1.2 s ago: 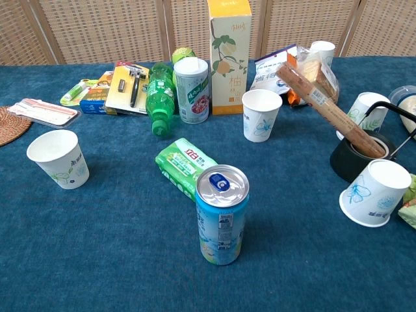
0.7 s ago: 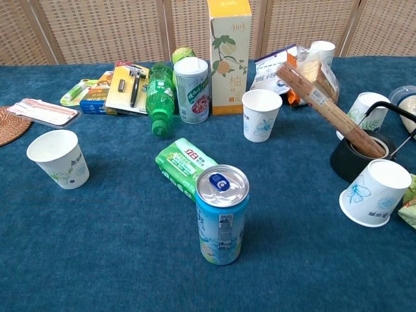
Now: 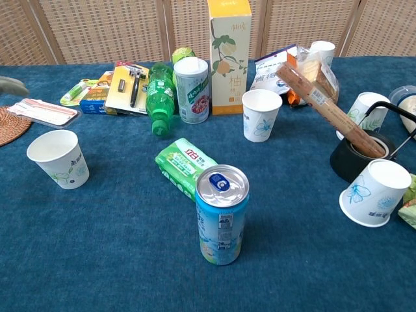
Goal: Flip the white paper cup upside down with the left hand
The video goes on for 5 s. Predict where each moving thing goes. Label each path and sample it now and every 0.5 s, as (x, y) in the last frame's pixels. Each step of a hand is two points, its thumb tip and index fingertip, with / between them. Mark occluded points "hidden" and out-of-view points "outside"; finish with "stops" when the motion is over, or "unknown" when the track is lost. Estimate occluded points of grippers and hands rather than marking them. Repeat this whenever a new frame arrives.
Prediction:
white paper cup with green flower print: (60, 161) (60, 161) (60, 164) (59, 166) (50, 167) (22, 186) (18, 190) (18, 190) (18, 190) (16, 189) (21, 175)
left robot hand: (0, 153)/(29, 94) (47, 176)/(81, 121) (54, 176)/(83, 129) (54, 173)/(80, 134) (40, 175)/(62, 133) (7, 196)/(31, 147) (7, 198)/(41, 142) (22, 207)/(63, 151) (33, 211)/(74, 163) (35, 208)/(66, 173) (43, 190)/(65, 159)

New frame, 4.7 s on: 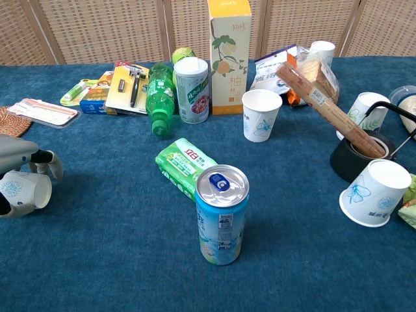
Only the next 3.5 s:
white paper cup with green flower print: (14, 188) (26, 167) (27, 154) (30, 162) (42, 174) (40, 184) (37, 188) (37, 188)
left robot hand: (34, 207)/(60, 178) (48, 178)/(69, 147) (36, 152)/(53, 118) (30, 155)/(42, 117) (43, 168)/(55, 129) (38, 172)/(44, 118) outside outside

